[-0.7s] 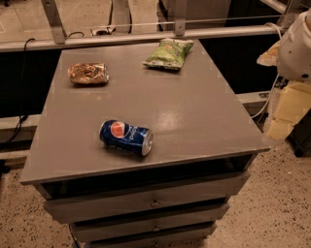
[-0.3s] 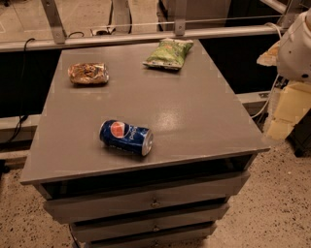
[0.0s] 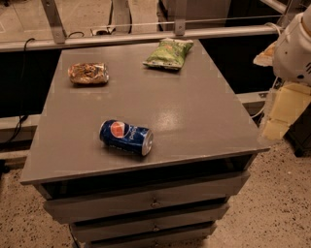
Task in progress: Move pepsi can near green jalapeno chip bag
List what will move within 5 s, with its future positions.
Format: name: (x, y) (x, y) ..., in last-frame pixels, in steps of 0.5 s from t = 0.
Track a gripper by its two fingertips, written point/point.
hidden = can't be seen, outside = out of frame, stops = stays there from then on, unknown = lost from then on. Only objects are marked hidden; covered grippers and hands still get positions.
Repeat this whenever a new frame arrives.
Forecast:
blue pepsi can: (126, 138) (126, 138) (126, 138) (126, 138) (126, 138) (126, 137) (133, 129) (147, 115) (164, 97) (173, 90) (186, 80)
robot gripper: (265, 143)/(255, 62) (220, 149)/(219, 76) (179, 157)/(187, 89) (147, 165)/(162, 100) (127, 169)/(147, 107) (122, 159)/(135, 120) (131, 144)/(140, 117) (146, 129)/(154, 103) (163, 112)/(170, 86) (172, 103)/(180, 78) (186, 93)/(193, 69)

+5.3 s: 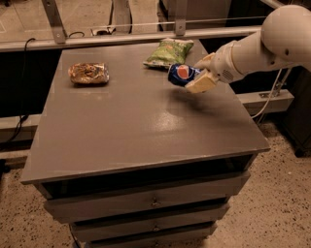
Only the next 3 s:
blue pepsi can: (189, 77) (192, 73) (195, 71) (194, 71) (192, 71) stops
robot gripper: (188, 89)/(194, 66) (191, 84)/(197, 63) (194, 82)/(200, 62) (192, 82)/(199, 61) (190, 82)/(197, 61) (190, 90)/(206, 50) (195, 91)/(215, 44)

